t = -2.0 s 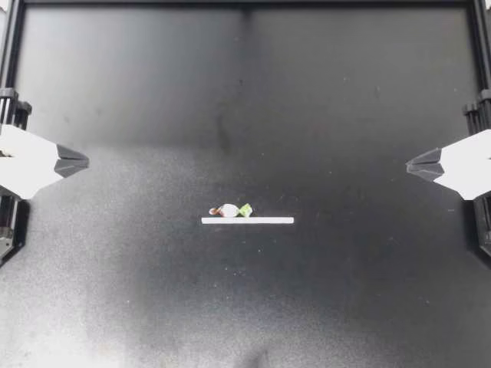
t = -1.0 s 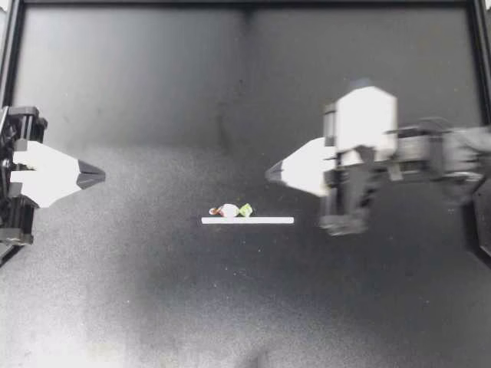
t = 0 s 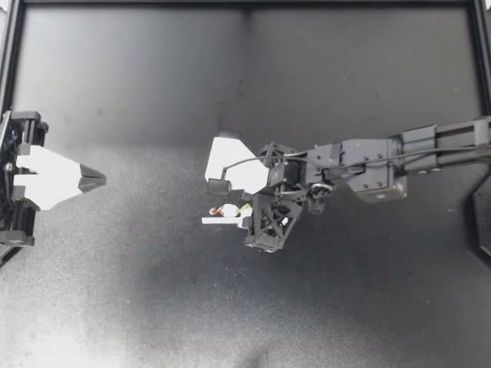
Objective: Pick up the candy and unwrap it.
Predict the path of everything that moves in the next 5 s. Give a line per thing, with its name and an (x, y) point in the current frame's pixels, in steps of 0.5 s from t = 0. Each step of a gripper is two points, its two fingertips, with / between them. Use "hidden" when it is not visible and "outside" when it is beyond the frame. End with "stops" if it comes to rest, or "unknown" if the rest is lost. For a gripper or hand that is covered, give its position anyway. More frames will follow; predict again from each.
colorful candy wrapper: (230, 211) (230, 211) (226, 209) (223, 199) (223, 187) (217, 186) (211, 185) (207, 186) (213, 191) (220, 189) (221, 189)
robot's left gripper: (91, 174)/(91, 178) (91, 174)/(91, 178) (91, 174)/(91, 178) (123, 172)/(122, 197) (156, 161)/(156, 203) (174, 156)/(175, 198) (180, 171)/(180, 182) (172, 177)/(172, 177) (186, 185)/(186, 185) (184, 186)/(184, 186) (200, 186)/(200, 186)
robot's right gripper: (243, 227)/(250, 190) (246, 228)/(253, 195) (248, 212)/(248, 210) (245, 196)/(245, 196) (246, 186)/(246, 186) (237, 187)/(237, 187) (236, 190)/(236, 189) (244, 191)/(244, 191) (236, 184)/(236, 184) (253, 187)/(253, 187) (239, 184)/(239, 184)

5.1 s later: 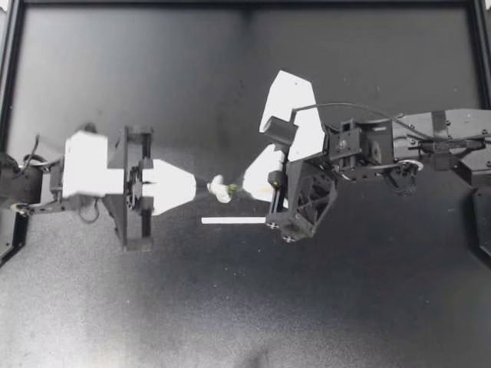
colorful candy wrapper: (221, 189) (229, 195) (228, 191) (227, 190) (228, 189) (226, 187) (228, 186) (233, 186) stops
round white candy: hidden hidden hidden hidden hidden hidden hidden hidden (226, 147) (189, 125) (189, 125)
robot's left gripper: (201, 183)/(201, 183) (195, 191)/(195, 191) (193, 186)/(193, 186) (207, 186)/(207, 186) (193, 183)/(193, 183) (204, 183)/(204, 183) (203, 180)/(203, 180) stops
robot's right gripper: (244, 187)/(244, 187) (265, 195)/(265, 195) (263, 191)/(263, 191) (247, 183)/(247, 183) (262, 188)/(262, 187) (257, 190)/(257, 190) (252, 187)/(252, 187) (260, 188)/(260, 188) stops

